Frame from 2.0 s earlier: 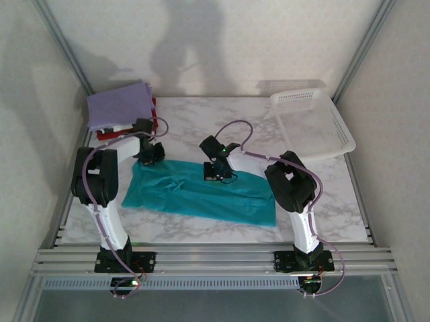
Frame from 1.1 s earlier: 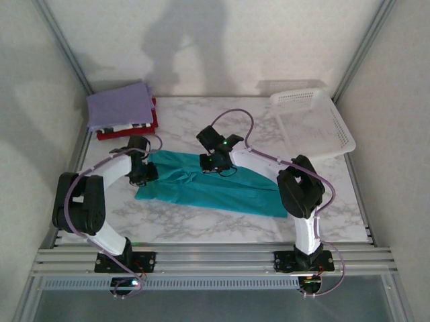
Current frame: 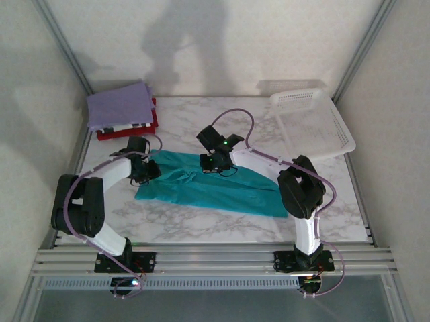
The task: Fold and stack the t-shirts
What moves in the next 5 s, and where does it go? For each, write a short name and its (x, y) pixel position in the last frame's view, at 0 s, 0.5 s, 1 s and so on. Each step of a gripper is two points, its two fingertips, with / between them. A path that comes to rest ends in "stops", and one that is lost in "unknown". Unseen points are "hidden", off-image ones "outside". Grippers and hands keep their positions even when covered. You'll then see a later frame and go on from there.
robot's left gripper: (153, 177)/(157, 175) (157, 174)/(157, 174) (157, 164)/(157, 164) (157, 164)/(157, 164) (157, 164)/(157, 164) (157, 164)/(157, 164) (156, 172)/(156, 172) (152, 186)/(156, 184) (162, 160)/(162, 160) (163, 152)/(163, 152) (170, 135)/(171, 134)
robot's right gripper: (207, 169)/(210, 169) (202, 168)/(206, 168) (184, 168)/(191, 169) (181, 172)/(187, 172) (184, 174)/(190, 174) (188, 176)/(188, 176) (189, 180)/(190, 180) (192, 183)/(197, 182) (211, 169)/(211, 169) (227, 169)/(227, 169) (234, 171)/(235, 172)

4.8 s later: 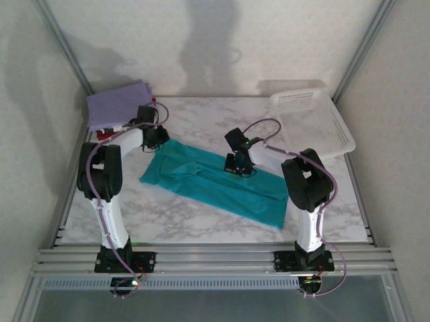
teal t-shirt: (216, 182) (216, 182) (221, 173) (224, 168) (224, 168) (226, 166) (225, 165) (224, 164) (217, 165) stops
robot's left gripper: (164, 140)/(167, 139) (180, 154)/(180, 154) (187, 142)/(187, 142) (203, 121)/(203, 121) (194, 144)/(194, 144) (209, 132)/(209, 132) (202, 133)/(208, 132) (207, 155)/(207, 155) (200, 157)/(200, 157) (192, 200)/(197, 199) (193, 222)/(199, 221)
robot's right gripper: (233, 171)/(233, 171) (234, 172)/(235, 172) (241, 171)/(241, 171) (250, 176)/(250, 176) (256, 194)/(256, 194) (239, 202)/(239, 202) (234, 191)/(239, 193) (243, 203)/(243, 203) (227, 209)/(227, 209) (241, 208)/(247, 210) (248, 217)/(256, 218)

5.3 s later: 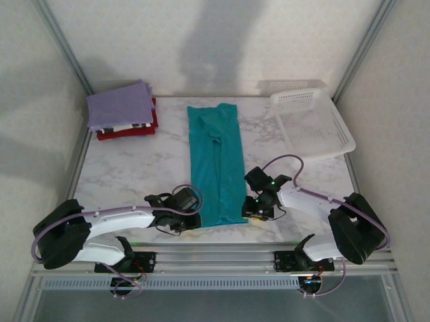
teal t-shirt: (217, 165) (217, 165) (218, 159) (218, 152) (218, 148) (218, 144) (219, 140) (219, 139) (219, 139) (220, 151) (220, 171)
robot's left gripper: (191, 225)/(198, 224) (192, 226)/(195, 225) (197, 223)/(197, 223) (206, 177)/(206, 177) (196, 158)/(196, 158) (195, 153)/(195, 153) (196, 148)/(196, 148) (187, 138)/(196, 134) (202, 158)/(203, 158) (202, 175)/(202, 175) (194, 204)/(195, 204)
robot's right gripper: (245, 217)/(253, 218) (244, 218)/(245, 218) (247, 222)/(247, 222) (245, 185)/(245, 185) (241, 159)/(241, 159) (245, 154)/(246, 154) (244, 144)/(245, 144) (242, 132)/(250, 134) (244, 161)/(244, 161) (243, 180)/(243, 180) (245, 214)/(246, 214)

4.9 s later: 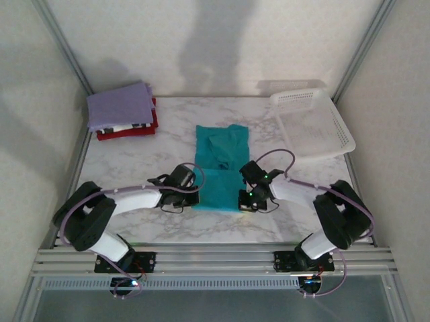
teal t-shirt: (221, 168) (214, 182) (214, 182) (214, 182) (214, 182) (216, 183) (217, 184) (217, 177) (218, 171) (217, 167) (217, 159)
robot's left gripper: (196, 199)/(196, 199) (182, 212)/(188, 210) (177, 225)/(184, 222) (181, 224)/(185, 222) (185, 221)/(187, 220) (184, 217)/(184, 217) (185, 216)/(185, 216) (186, 191)/(186, 191) (188, 171)/(188, 171) (190, 153)/(190, 153) (196, 143)/(196, 143)
robot's right gripper: (243, 209)/(243, 209) (246, 211)/(253, 213) (242, 223)/(250, 225) (237, 224)/(245, 227) (239, 226)/(243, 228) (241, 226)/(242, 226) (244, 226)/(244, 227) (247, 206)/(247, 206) (248, 184)/(248, 184) (245, 162)/(245, 162) (242, 145)/(243, 145)

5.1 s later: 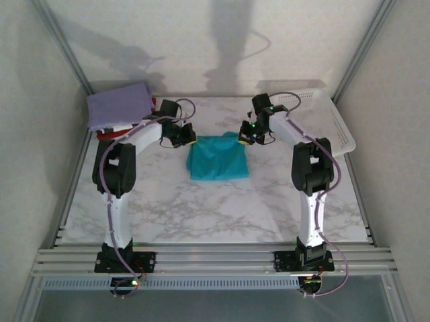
teal t-shirt: (217, 157) (214, 146) (214, 146) (216, 162) (215, 167) (216, 169) (220, 169) (223, 170) (219, 172) stops
robot's left gripper: (196, 140)/(196, 140) (188, 125)/(197, 119) (205, 141)/(206, 140) (201, 165)/(203, 164) (182, 162)/(192, 160) (183, 171)/(194, 169) (194, 173)/(194, 173) (200, 171)/(200, 171) (198, 182)/(198, 182) (189, 185)/(195, 179) (193, 191)/(199, 187)
robot's right gripper: (241, 141)/(241, 142) (237, 130)/(248, 135) (231, 146)/(232, 146) (235, 175)/(237, 176) (237, 177)/(242, 178) (238, 178)/(243, 180) (238, 180)/(242, 181) (238, 183)/(242, 185) (236, 185)/(239, 186) stops

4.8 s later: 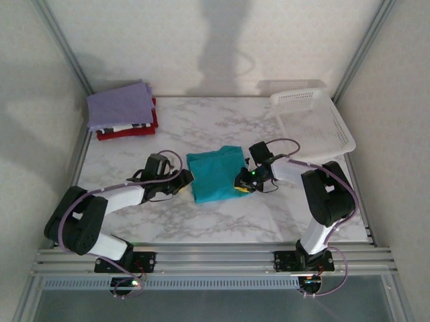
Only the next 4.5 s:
teal t-shirt: (218, 174) (219, 179) (220, 182) (220, 182) (220, 182) (221, 183) (226, 183) (231, 184) (235, 185) (235, 185)
robot's left gripper: (187, 184)/(193, 179) (198, 192)/(198, 192) (191, 180)/(197, 177) (214, 163)/(216, 162) (231, 143)/(233, 142) (235, 158)/(235, 158) (236, 161)/(236, 161) (237, 162)/(237, 162) (237, 163)/(237, 163) (219, 151)/(226, 149)
robot's right gripper: (236, 188)/(239, 189) (236, 191)/(240, 192) (246, 181)/(254, 184) (243, 170)/(250, 172) (242, 165)/(247, 166) (244, 164)/(244, 164) (246, 155)/(247, 155) (243, 150)/(243, 150) (243, 156)/(243, 156) (243, 156)/(243, 156)

